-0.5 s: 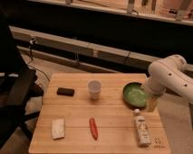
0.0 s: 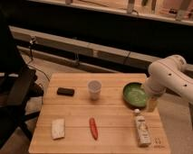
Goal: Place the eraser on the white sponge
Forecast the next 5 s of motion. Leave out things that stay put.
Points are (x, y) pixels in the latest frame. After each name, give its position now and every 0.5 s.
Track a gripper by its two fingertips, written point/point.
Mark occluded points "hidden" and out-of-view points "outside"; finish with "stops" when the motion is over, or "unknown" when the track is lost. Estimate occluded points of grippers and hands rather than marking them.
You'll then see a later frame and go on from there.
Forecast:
robot's right gripper: (149, 111)/(143, 89) (149, 111)/(143, 89) (149, 111)/(143, 89) (147, 109)/(141, 88) (146, 108)/(140, 87) (143, 106)/(138, 85) (139, 104)/(133, 84) (134, 102)/(128, 82) (128, 101)/(121, 81) (121, 99)/(112, 80) (113, 98)/(102, 81)

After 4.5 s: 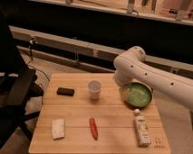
robot's right gripper: (121, 99)/(112, 80) (113, 98)/(102, 81) (105, 98)/(94, 81) (99, 96)/(87, 80) (95, 95)/(83, 80) (91, 94)/(79, 79) (88, 94)/(76, 79) (84, 94)/(72, 80) (82, 94)/(70, 81) (80, 94)/(67, 82) (78, 94)/(64, 83)

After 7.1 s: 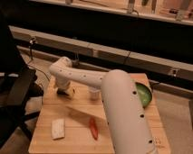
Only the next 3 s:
robot's right gripper: (72, 97)/(57, 89) (72, 97)/(57, 89) (72, 97)/(57, 89) (71, 96)/(57, 87) (73, 97)/(61, 87) (75, 97)/(64, 87) (71, 95)/(66, 91)

